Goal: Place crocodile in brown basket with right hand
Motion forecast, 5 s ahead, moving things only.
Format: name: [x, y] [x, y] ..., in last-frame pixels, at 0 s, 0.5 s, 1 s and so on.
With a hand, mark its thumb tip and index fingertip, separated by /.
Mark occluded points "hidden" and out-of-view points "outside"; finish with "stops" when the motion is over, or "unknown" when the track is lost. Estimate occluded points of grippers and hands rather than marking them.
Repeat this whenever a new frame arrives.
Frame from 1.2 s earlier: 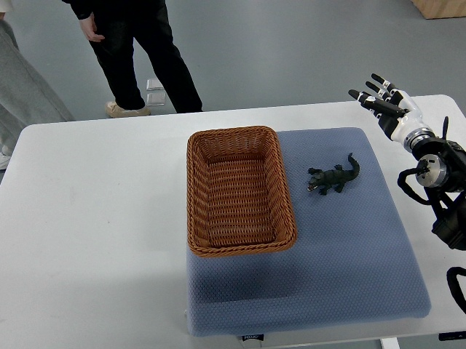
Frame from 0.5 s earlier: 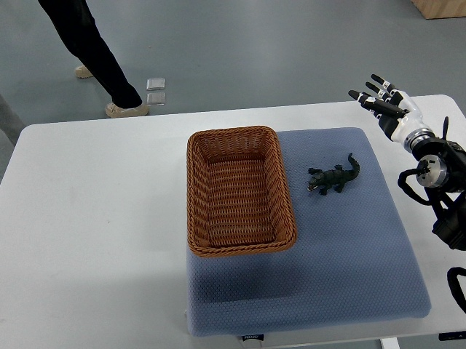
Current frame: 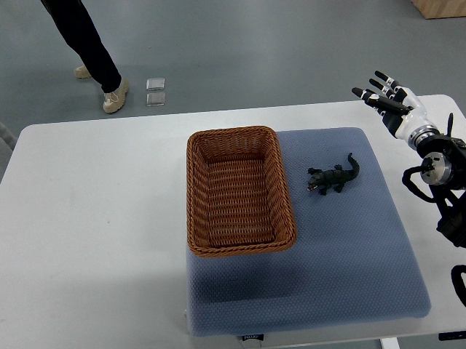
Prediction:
dark green toy crocodile: [334, 177] [334, 177] [334, 177] [334, 177] [334, 177] [334, 177] [334, 177] [334, 177] [334, 177] [332, 176] [328, 167]
right robot hand: [353, 90]/[376, 73] [351, 91]/[373, 73] [345, 95]/[365, 73] [338, 112]/[351, 77] [330, 152]/[322, 106] [339, 172]/[318, 130] [348, 192]/[315, 153] [344, 194]/[313, 158] [341, 196]/[312, 165] [341, 192]/[317, 166] [336, 184]/[317, 157]

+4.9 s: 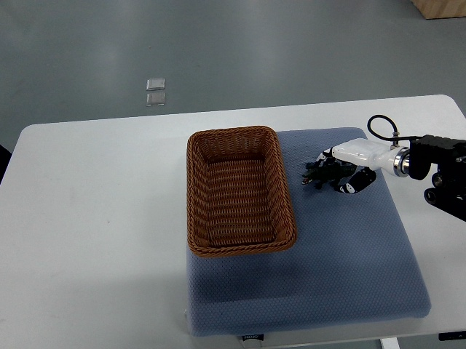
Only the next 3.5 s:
dark green toy crocodile: [329, 172] [325, 149] [285, 131] [230, 151] [237, 160] [258, 167] stops
right robot hand: [338, 189]/[317, 162] [331, 167]/[314, 140] [294, 148]/[280, 119] [247, 168]/[220, 139] [248, 178]/[219, 145] [258, 157]/[233, 111] [289, 114]/[283, 70] [320, 89]/[332, 56]

